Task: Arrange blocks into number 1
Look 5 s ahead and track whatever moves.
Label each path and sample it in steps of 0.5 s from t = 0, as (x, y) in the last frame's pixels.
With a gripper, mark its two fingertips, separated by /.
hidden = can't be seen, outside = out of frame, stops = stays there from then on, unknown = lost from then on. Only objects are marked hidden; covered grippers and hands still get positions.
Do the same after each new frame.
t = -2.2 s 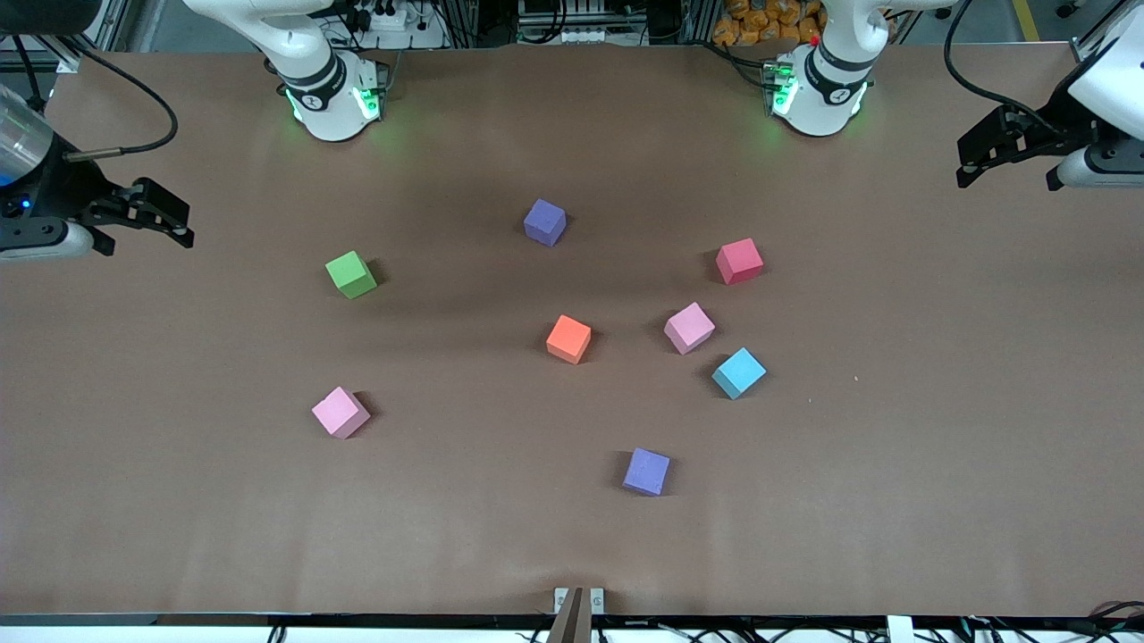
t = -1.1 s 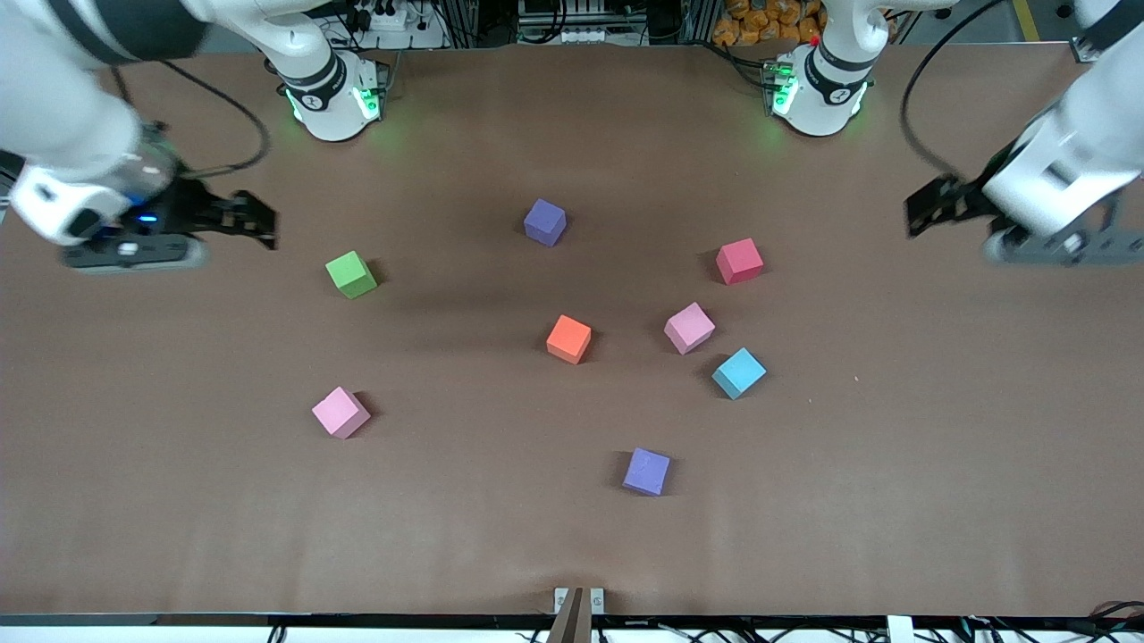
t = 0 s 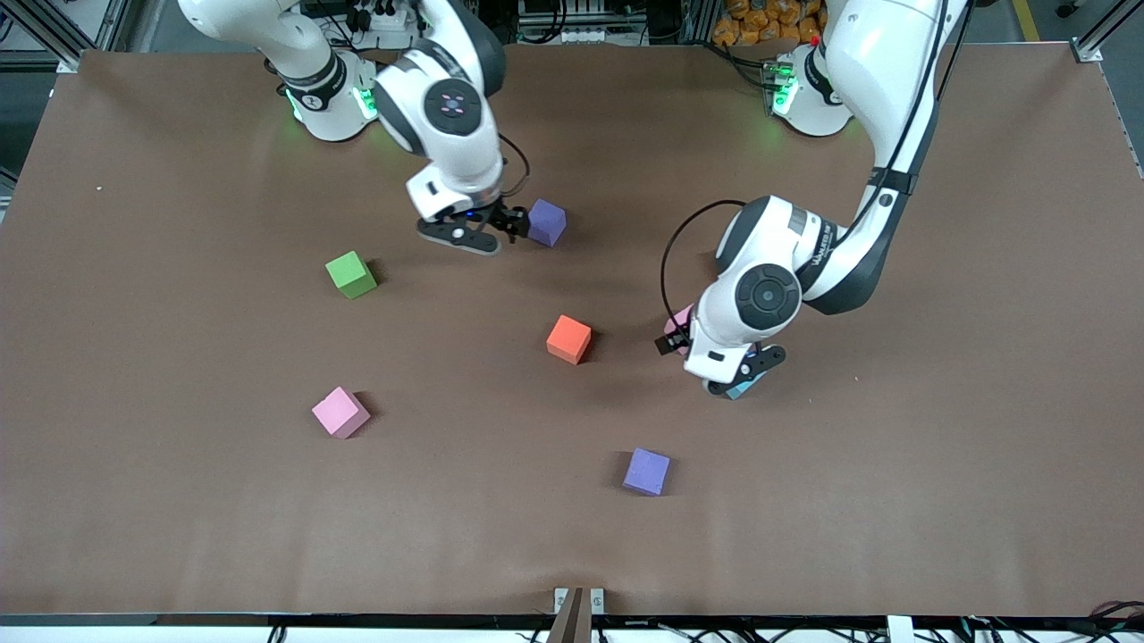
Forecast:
purple block: (545, 221) (545, 221) (548, 218) (550, 215) (553, 211) (563, 193) (574, 175) (565, 180) hidden (561, 182) hidden
pink block: (688, 327) (688, 327) (688, 327) (688, 327) (688, 327) (688, 331) (688, 334) (674, 313) (652, 298) hidden (581, 241)
robot's left gripper: (670, 344)/(714, 321) (676, 343)/(714, 316) (670, 342)/(704, 312) (670, 343)/(704, 313) (669, 344)/(702, 315) (672, 339)/(694, 320) (670, 340)/(695, 322) (655, 314)/(683, 299) (633, 296)/(662, 284) (622, 287)/(653, 277) (569, 244)/(601, 241)
robot's right gripper: (463, 226)/(510, 239) (497, 222)/(539, 236) (515, 215)/(554, 231) (523, 214)/(559, 228) (544, 201)/(569, 207) (560, 172)/(586, 174) (559, 170)/(585, 170) (549, 175)/(577, 176) (537, 196)/(579, 200) (481, 230)/(529, 235) (377, 304)/(428, 306)

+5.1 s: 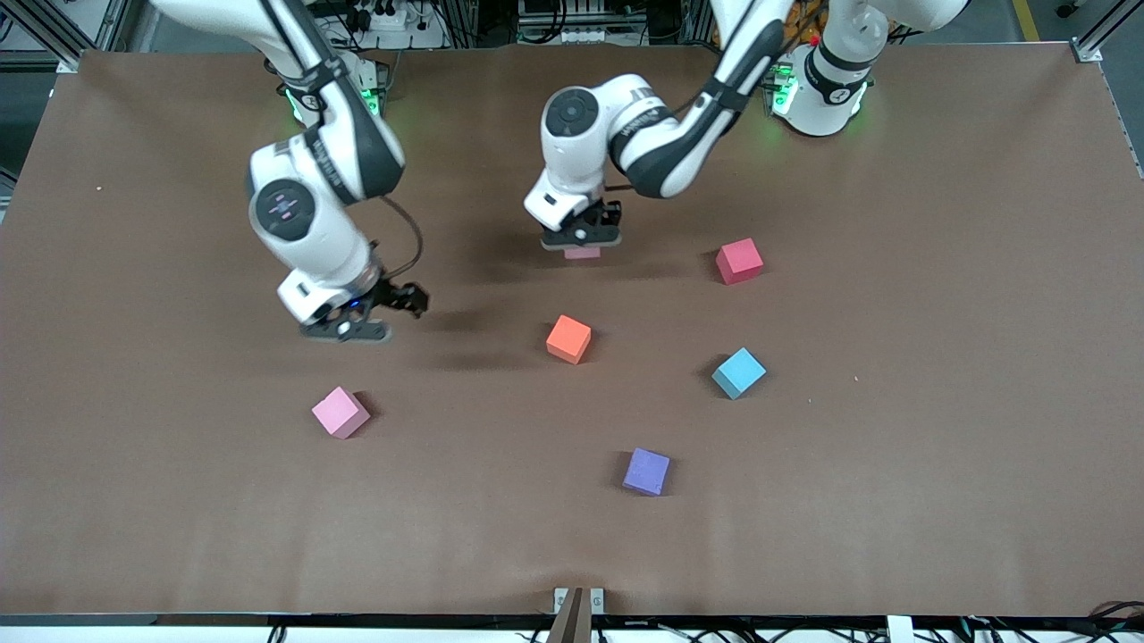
pink block: (581, 241) (575, 236) (570, 234) (567, 225) (563, 219) (561, 216) (558, 213) hidden (558, 211) stops
robot's left gripper: (564, 238)/(596, 236) (559, 232)/(589, 231) (554, 231)/(584, 232) (552, 222)/(580, 224) (547, 215)/(575, 217) (545, 211)/(573, 214) (535, 208)/(576, 212) (555, 247)/(601, 243) (652, 332)/(698, 315) (703, 366)/(747, 344) (715, 381)/(756, 356)
robot's right gripper: (366, 311)/(417, 313) (342, 344)/(392, 349) (301, 354)/(350, 362) (300, 356)/(349, 363) (306, 355)/(355, 362) (309, 354)/(358, 360) (320, 352)/(370, 357) (330, 350)/(379, 355) (389, 338)/(437, 350) (486, 325)/(530, 344) (531, 327)/(575, 346)

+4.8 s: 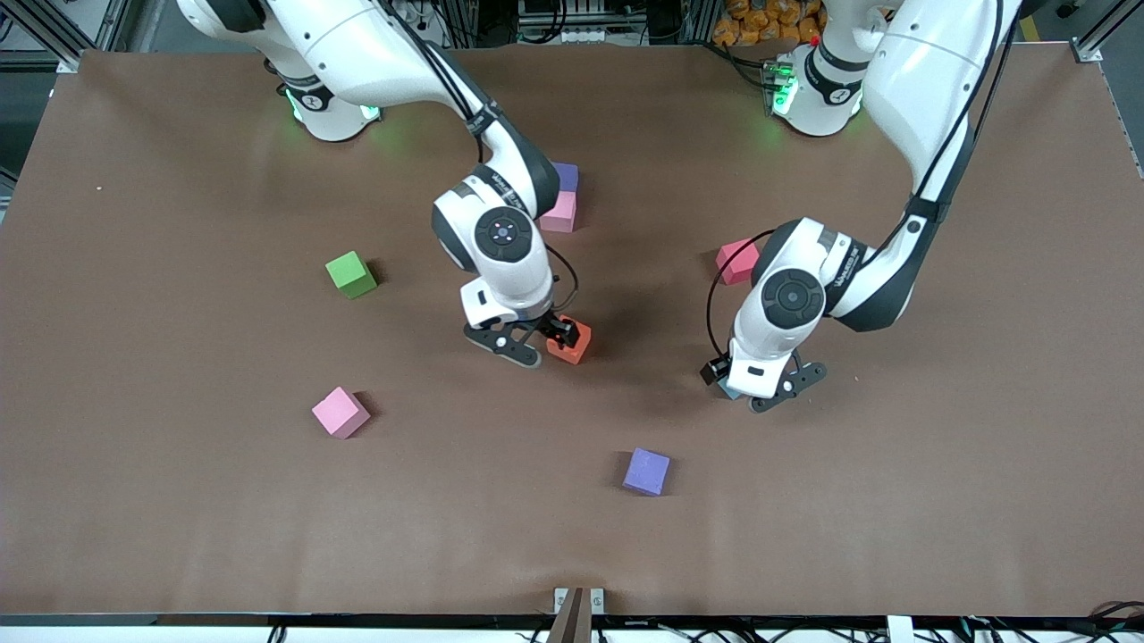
orange block: (568, 339) (568, 339) (568, 339) (568, 339) (561, 334) (556, 299) (556, 273) (553, 265) (555, 257) (556, 251) (557, 244)
robot's left gripper: (716, 377)/(758, 353) (714, 383)/(754, 358) (713, 383)/(751, 358) (723, 384)/(750, 367) (726, 385)/(752, 369) (730, 387)/(756, 371) (721, 357)/(750, 342) (685, 327)/(715, 315) stops
robot's right gripper: (517, 325)/(560, 344) (540, 332)/(585, 348) (544, 333)/(588, 348) (554, 341)/(582, 351) (539, 335)/(568, 344) (535, 301)/(564, 306) (536, 275)/(564, 278) (536, 265)/(563, 266) (540, 259)/(568, 260) (542, 252)/(570, 253) (543, 246)/(570, 246)

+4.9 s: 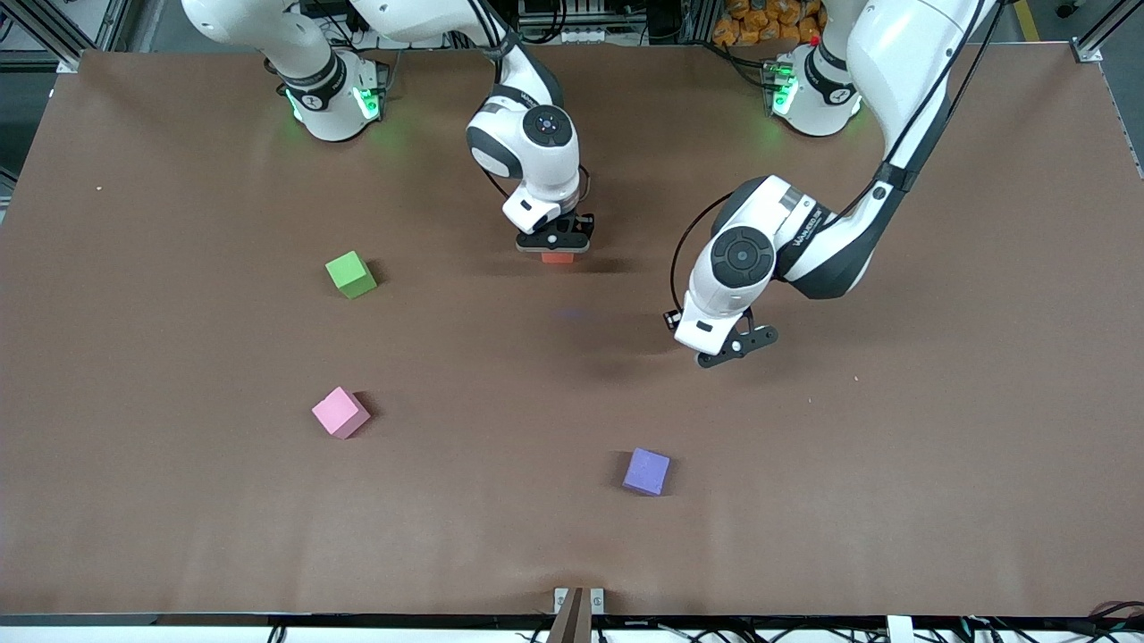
light blue block: hidden hidden (683, 334) hidden hidden (570, 289) (563, 284) (557, 275) (552, 270) stops
robot's left gripper: (684, 326)/(713, 314) (683, 325)/(712, 314) (665, 328)/(696, 317) (624, 311)/(655, 304) (583, 295)/(614, 292) (558, 283)/(588, 282) (547, 279)/(576, 279) (540, 268)/(568, 270) (537, 263)/(565, 265) stops
robot's right gripper: (543, 247)/(571, 247) (541, 242)/(568, 242) (530, 240)/(569, 243) (496, 266)/(543, 273) (408, 322)/(458, 331) (316, 372)/(367, 381) (265, 405)/(315, 418) (272, 409)/(314, 429) (300, 408)/(335, 436) (311, 404)/(344, 434) (326, 409)/(347, 428)

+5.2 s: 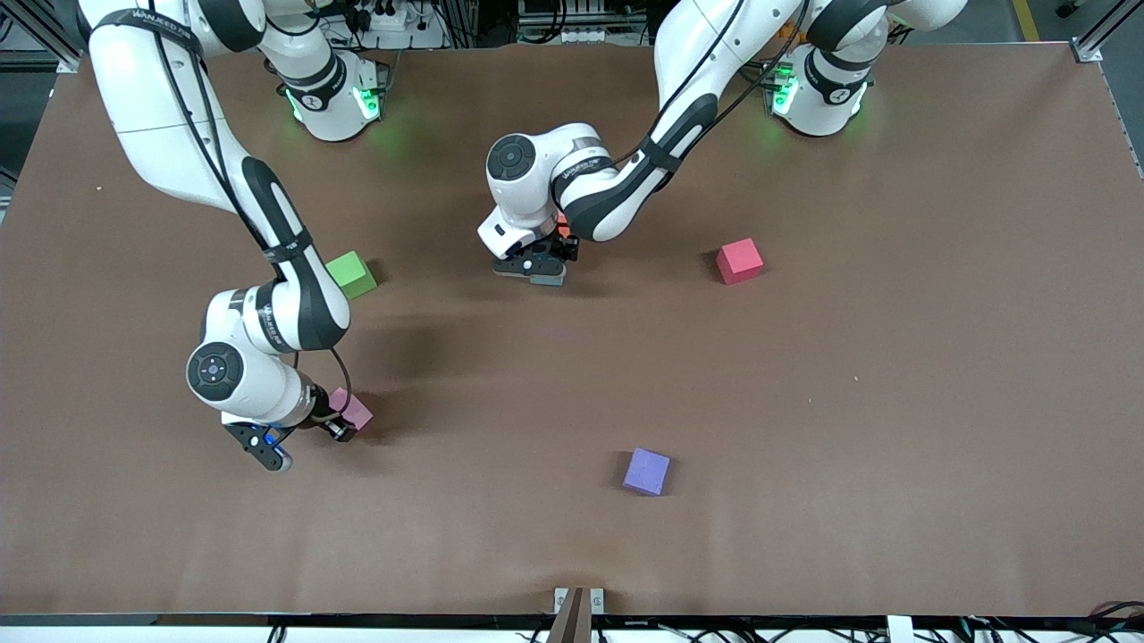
pink block: (345, 413) (352, 417) (385, 409) (430, 390) (494, 351) (539, 322) (542, 314) (546, 305) stops
robot's left gripper: (532, 261)/(560, 263) (522, 259)/(565, 261) (541, 303)/(590, 297) (677, 372)/(731, 353) (791, 387)/(850, 368) (829, 338)/(889, 325) (863, 280)/(926, 273) (906, 276)/(976, 269) (910, 258)/(982, 253) (900, 236)/(974, 240) (916, 247)/(992, 251)
robot's right gripper: (327, 410)/(348, 429) (332, 417)/(354, 436) (352, 418)/(376, 434) (421, 394)/(451, 402) (496, 350)/(527, 352) (521, 318)/(549, 318) (529, 308)/(557, 308) (528, 305)/(556, 304) (523, 306)/(558, 305) (500, 307)/(550, 308) (384, 343)/(442, 346)

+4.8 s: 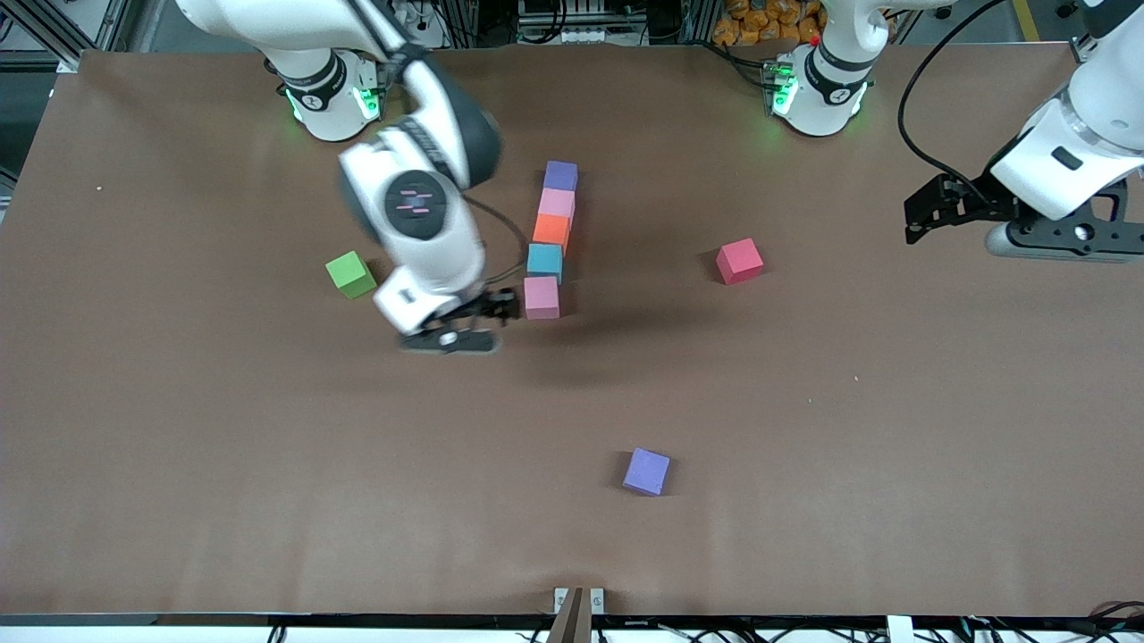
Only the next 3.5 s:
robot's right gripper: (449, 318)/(504, 320) (287, 348)/(350, 352) (81, 295)/(153, 304) (13, 249)/(91, 257) (48, 248)/(123, 250) (79, 245)/(151, 246) (91, 249)/(161, 249) (89, 253)/(159, 253)

